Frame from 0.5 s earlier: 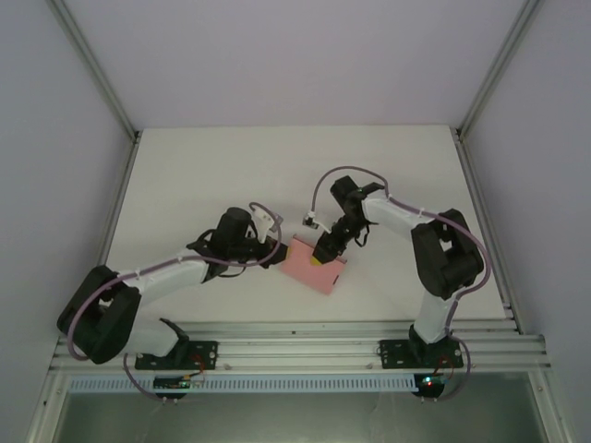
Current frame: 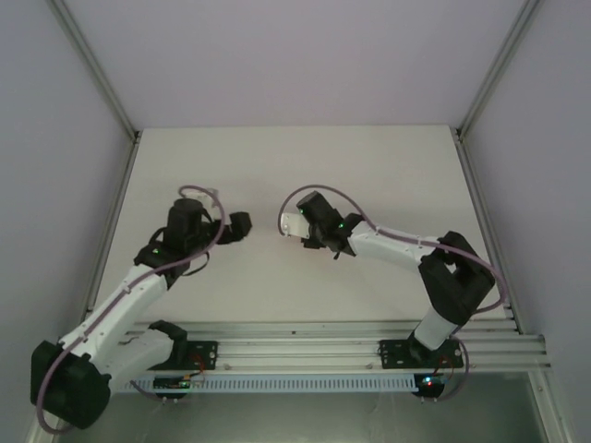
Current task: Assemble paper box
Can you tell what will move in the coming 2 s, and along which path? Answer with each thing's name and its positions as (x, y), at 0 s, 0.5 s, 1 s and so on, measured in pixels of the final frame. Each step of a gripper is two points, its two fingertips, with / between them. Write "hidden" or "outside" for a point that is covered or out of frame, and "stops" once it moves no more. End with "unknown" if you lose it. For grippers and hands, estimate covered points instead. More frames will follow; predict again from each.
robot's left gripper: (217, 219)/(246, 215) (178, 231)/(205, 214) (156, 223)/(188, 212) (159, 218)/(192, 214) (165, 206)/(197, 204)
robot's right gripper: (306, 230)/(308, 218) (306, 256)/(302, 226) (374, 198)/(408, 186) (389, 210)/(420, 208) (386, 213)/(417, 213)

